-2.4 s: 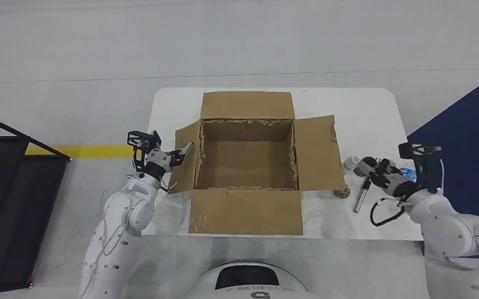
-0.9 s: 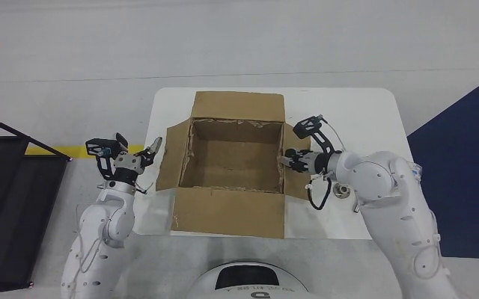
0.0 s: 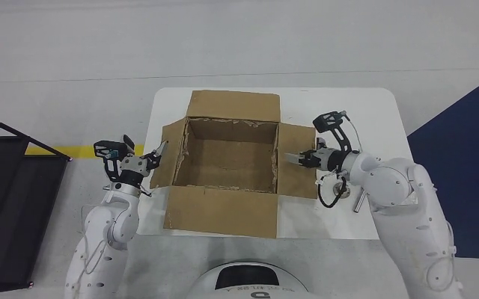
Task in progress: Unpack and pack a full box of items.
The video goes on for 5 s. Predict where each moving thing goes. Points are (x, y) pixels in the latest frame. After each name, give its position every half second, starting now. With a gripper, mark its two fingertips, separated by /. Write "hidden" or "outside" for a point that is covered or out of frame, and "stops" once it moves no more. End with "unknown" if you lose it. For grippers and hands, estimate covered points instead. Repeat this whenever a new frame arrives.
round metal flange: (341, 191) (341, 191) (341, 191) (342, 189) (342, 188) (343, 187) (347, 180) (339, 170) (309, 170) (279, 169) (258, 161)
robot's left gripper: (124, 137)/(168, 142) (124, 137)/(168, 142) (124, 137)/(168, 142) (124, 137)/(168, 142) (124, 137)/(168, 142) (124, 137)/(168, 142) (124, 137)/(168, 142) (127, 136)/(171, 142) (136, 142)/(178, 151) (137, 143)/(179, 153) (132, 142)/(174, 150)
robot's right gripper: (282, 156)/(313, 144) (317, 179)/(355, 162) (335, 187)/(355, 177) (334, 191)/(352, 182) (337, 190)/(350, 184) (345, 186)/(349, 184) (348, 180)/(352, 179) (350, 167)/(353, 165) (324, 165)/(327, 162) (280, 170)/(282, 165) (248, 155)/(251, 152)

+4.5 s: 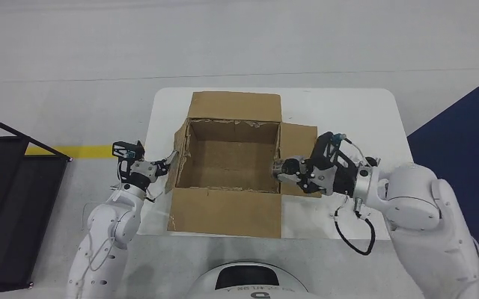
round metal flange: (279, 169) (258, 161) (240, 154) (242, 153) stops
robot's right gripper: (280, 170)/(282, 165) (248, 155)/(251, 152) (239, 153)/(242, 150) (242, 151)/(245, 148) (239, 153)/(247, 144) (244, 161)/(255, 146) (316, 160)/(331, 148) (321, 171)/(351, 147) (398, 164)/(437, 172) (386, 175)/(429, 185) (390, 180)/(416, 186)

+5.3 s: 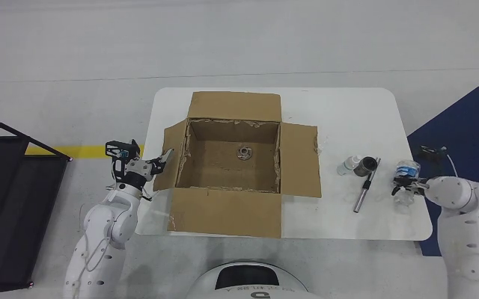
clear water bottle with blue label: (405, 183) (403, 163) (336, 161) (270, 159) (253, 158) (247, 156) (236, 159) stops
small white bottle: (349, 165) (349, 165) (349, 165) (349, 165) (349, 165) (349, 165) (349, 165) (349, 165) (349, 165) (348, 159) (347, 148)
robot's right gripper: (391, 177)/(415, 184) (390, 152)/(398, 156) (332, 145)/(337, 139) (250, 154)/(268, 145) (229, 154)/(251, 145) (230, 154)/(257, 147) (243, 143)/(283, 137) (338, 136)/(373, 143) (348, 148)/(375, 153) (351, 152)/(364, 154) (358, 152)/(359, 152)

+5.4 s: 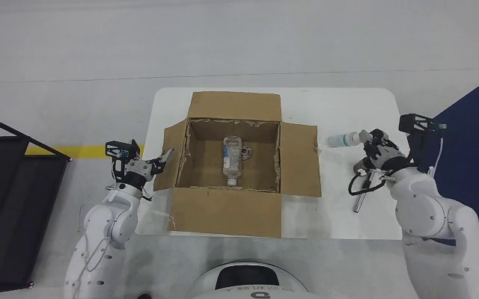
small white bottle: (347, 140) (296, 132) (261, 167) (265, 163) stops
dark hollow metal cylinder: (365, 167) hidden (365, 167) (365, 167) (365, 167) (365, 167) (365, 167) (365, 167) (361, 160) (339, 140) (287, 148)
robot's left gripper: (132, 142)/(174, 150) (132, 142)/(174, 150) (132, 142)/(174, 150) (132, 142)/(174, 150) (132, 142)/(174, 150) (132, 142)/(174, 150) (132, 142)/(174, 150) (132, 142)/(174, 150) (132, 142)/(174, 150) (132, 142)/(174, 150) (142, 145)/(183, 156)
robot's right gripper: (367, 132)/(368, 132) (311, 120)/(312, 120) (263, 155)/(264, 154) (245, 167)/(281, 140) (337, 144)/(383, 142) (366, 168)/(410, 176) (370, 162)/(391, 168) (367, 161)/(384, 165) (371, 160)/(371, 160) (357, 135)/(357, 135) (292, 141)/(293, 140)

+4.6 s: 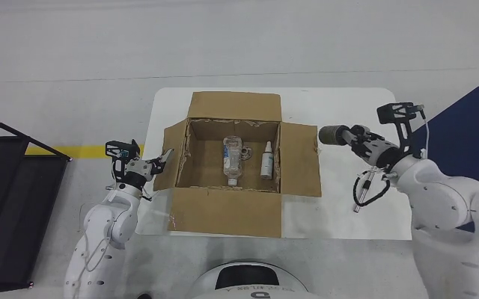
open cardboard box: (230, 159) (236, 159) (239, 159) (243, 159) stops
small white bottle: (267, 161) (268, 161) (271, 160) (275, 159) stops
dark hollow metal cylinder: (334, 135) (275, 152) (269, 159) (263, 167) (258, 172) (256, 175) (254, 178) stops
metal rod with black band: (367, 185) (367, 185) (367, 185) (367, 185) (367, 185) (367, 185) (367, 185) (366, 185) (365, 185) (352, 174) (336, 161)
robot's left gripper: (132, 142)/(174, 150) (148, 146)/(188, 158) (155, 141)/(194, 156) stops
robot's right gripper: (347, 131)/(347, 131) (285, 143)/(285, 143) (270, 154)/(270, 154) (267, 160)/(267, 160) (255, 164)/(279, 145) (327, 144)/(364, 140) (362, 176)/(381, 179) (359, 181)/(374, 183) (366, 185)/(367, 185) (365, 171)/(366, 171) (366, 153)/(365, 153)

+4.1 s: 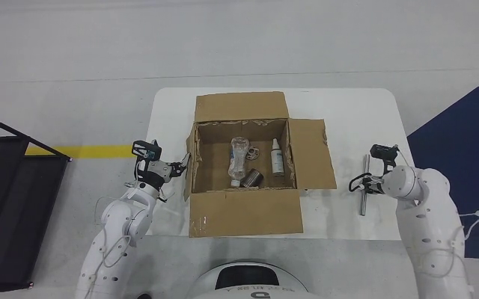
metal rod with black band: (365, 185) (349, 171) (332, 158) (316, 145) (288, 145) (265, 147) (260, 152) (258, 159) stops
robot's right gripper: (367, 185)/(367, 185) (364, 166)/(365, 166) (362, 149)/(361, 149) (313, 143)/(313, 143) (277, 143)/(278, 143) (261, 149)/(262, 148) (259, 150)/(259, 150) (250, 153)/(266, 143) (311, 137)/(320, 133) (330, 146)/(333, 150) (334, 141)/(325, 148)

